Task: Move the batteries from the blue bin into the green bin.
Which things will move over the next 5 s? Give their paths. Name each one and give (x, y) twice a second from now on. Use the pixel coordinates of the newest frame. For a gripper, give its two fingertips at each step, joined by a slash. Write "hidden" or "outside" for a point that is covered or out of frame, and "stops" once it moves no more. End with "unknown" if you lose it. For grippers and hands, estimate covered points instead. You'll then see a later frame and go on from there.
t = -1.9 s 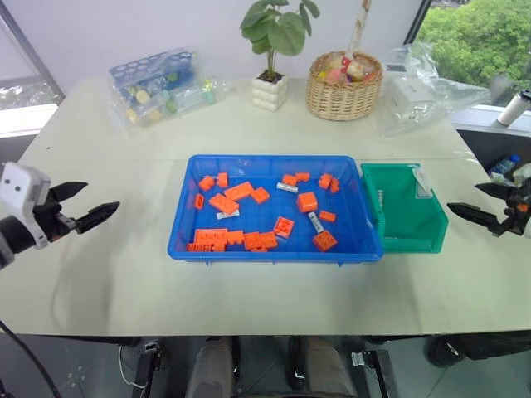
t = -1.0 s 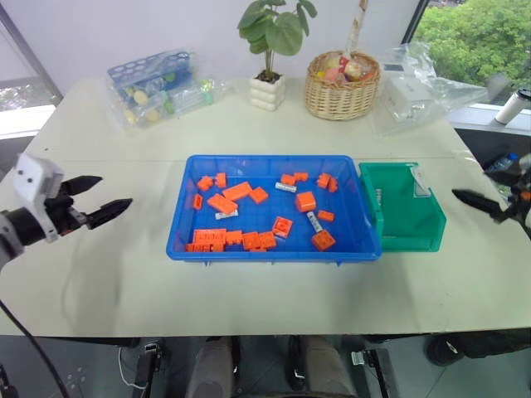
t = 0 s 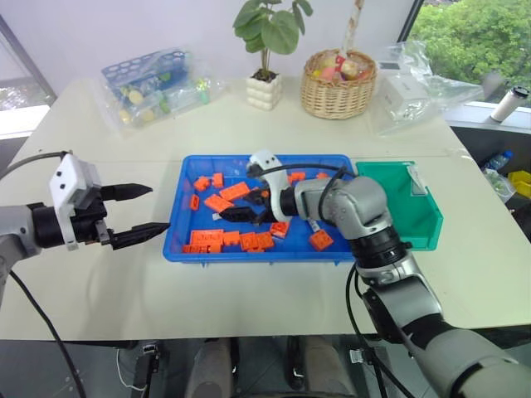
white battery: (226, 215) (225, 215) (224, 215) (223, 216) (222, 218) (222, 219) (222, 219) (220, 215) (250, 164) (370, 173) hidden
long orange brick: (222, 204) (220, 204) (218, 205) (219, 205) (248, 235) (258, 244) stops
left gripper: (171, 224)/(153, 189) (171, 222)/(153, 187) (172, 221)/(153, 186) (175, 222)/(157, 187) (181, 219)/(163, 184) (181, 221)/(164, 184) (182, 227)/(165, 191) (187, 224)/(171, 188) (202, 221)/(189, 183) (221, 222)/(212, 183) (224, 222)/(215, 183)
right gripper: (218, 214)/(242, 197) (217, 214)/(237, 199) (216, 214)/(232, 201) (223, 217)/(232, 200) (233, 242)/(239, 210) (222, 239)/(229, 205) (222, 224)/(227, 199) (226, 218)/(229, 207) (256, 168)/(260, 160) (372, 183)/(380, 176) (352, 190)/(365, 180)

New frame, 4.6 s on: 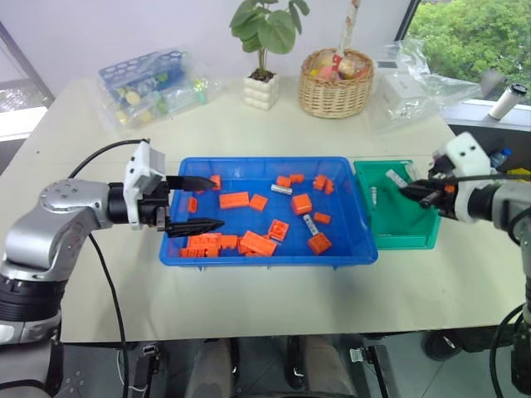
white battery: (397, 179) hidden hidden hidden hidden (402, 213) (402, 213) hidden hidden hidden hidden
white battery: (284, 190) (284, 190) (284, 190) (282, 191) (295, 191) (394, 176) (383, 223) hidden hidden hidden hidden
white battery: (313, 225) (313, 225) (313, 225) (313, 225) (314, 226) (314, 226) (314, 226) (319, 227) (319, 227) (312, 230) (337, 232)
left gripper: (225, 222)/(217, 183) (224, 221)/(215, 182) (222, 221)/(213, 182) (222, 221)/(212, 181) (222, 220)/(214, 181) (227, 219)/(219, 182) (231, 218)/(224, 180) (231, 218)/(224, 181) (230, 215)/(220, 177) (230, 215)/(220, 177) (215, 209)/(203, 173)
right gripper: (399, 190)/(407, 183) (340, 190)/(354, 179) (280, 191)/(300, 174) (275, 203)/(285, 181) (295, 198)/(302, 191) (392, 185)/(402, 178) (351, 174)/(368, 164) (309, 216)/(326, 208) (307, 234)/(322, 222) (302, 227)/(309, 221) (342, 217)/(353, 205)

